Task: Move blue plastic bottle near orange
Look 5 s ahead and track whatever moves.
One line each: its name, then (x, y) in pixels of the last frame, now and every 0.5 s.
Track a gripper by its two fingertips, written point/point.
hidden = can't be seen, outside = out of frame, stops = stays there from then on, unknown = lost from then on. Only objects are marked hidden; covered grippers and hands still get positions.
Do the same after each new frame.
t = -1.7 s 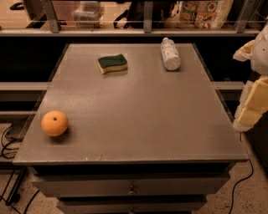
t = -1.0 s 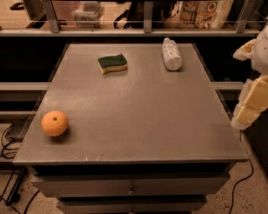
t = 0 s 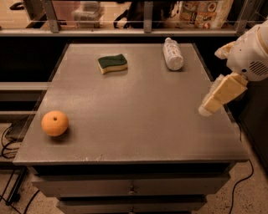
robot gripper with yellow padded fingers: (203, 112)/(205, 102) (190, 102)/(192, 93) (184, 97)/(186, 89) (181, 93)/(182, 85) (175, 84)/(177, 79) (171, 80)/(174, 74) (166, 75)/(170, 69) (165, 75)/(169, 68) (162, 72)/(166, 66) (155, 68)/(163, 61) (156, 65)/(167, 58)

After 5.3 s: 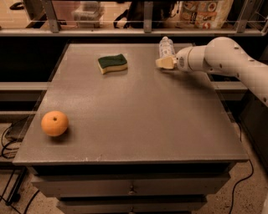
plastic water bottle with blue and white label: (167, 53) (167, 50) (165, 41) (163, 33) (160, 32) (152, 34) (131, 41) (147, 36) (147, 36) (138, 40) (128, 43)
robot gripper with yellow padded fingers: (158, 63)/(171, 56) (162, 59)/(174, 50) (164, 48)/(175, 37) (163, 39)/(173, 27) (161, 39)/(171, 26) (154, 41)/(163, 27) (137, 47)/(145, 33) (149, 42)/(159, 29) (150, 43)/(160, 29) (143, 46)/(152, 32) (135, 50)/(144, 35)

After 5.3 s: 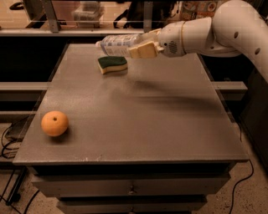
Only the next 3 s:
plastic water bottle with blue and white label: (122, 46) (114, 54) (107, 63) (100, 69) (92, 82) (83, 96) (78, 105)
robot gripper with yellow padded fingers: (130, 52)/(139, 38) (123, 61)/(132, 46) (116, 70)/(125, 54) (110, 76)/(118, 60) (104, 88)/(112, 71) (97, 104)/(104, 87) (93, 116)/(101, 98)

